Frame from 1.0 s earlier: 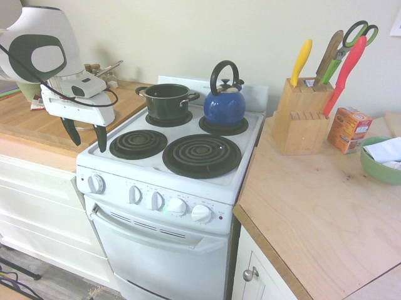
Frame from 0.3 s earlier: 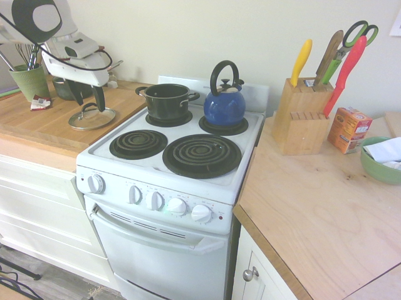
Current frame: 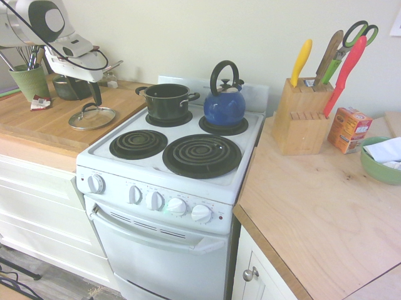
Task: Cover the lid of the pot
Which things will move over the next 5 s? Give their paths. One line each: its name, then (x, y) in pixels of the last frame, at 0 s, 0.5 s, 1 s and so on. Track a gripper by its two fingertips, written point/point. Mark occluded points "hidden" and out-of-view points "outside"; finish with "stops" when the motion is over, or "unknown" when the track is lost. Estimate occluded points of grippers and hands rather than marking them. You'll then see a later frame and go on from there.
glass pot lid: (92, 118) (92, 118) (92, 118) (92, 118) (92, 118) (94, 117) (101, 104) (119, 75) (140, 78) (160, 81) (167, 84)
gripper: (99, 104)/(83, 99) (102, 108)/(89, 103) (101, 114)/(88, 109) (96, 114)/(87, 110) (93, 114)/(89, 112) (93, 113)/(92, 112) (96, 95)/(96, 95) (123, 65)/(123, 65) (151, 69)/(151, 69) (166, 75)/(166, 75) (167, 80)/(167, 80)

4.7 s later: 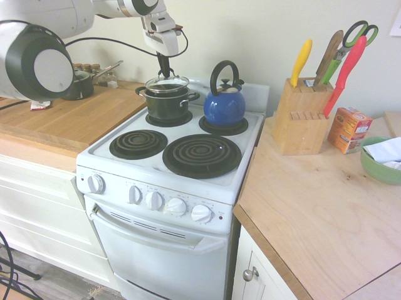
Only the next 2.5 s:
gripper: (168, 76)/(168, 76) (167, 80)/(167, 80) (169, 80)/(169, 80) (168, 83)/(168, 83) (166, 84)/(164, 83) (147, 54)/(141, 52)

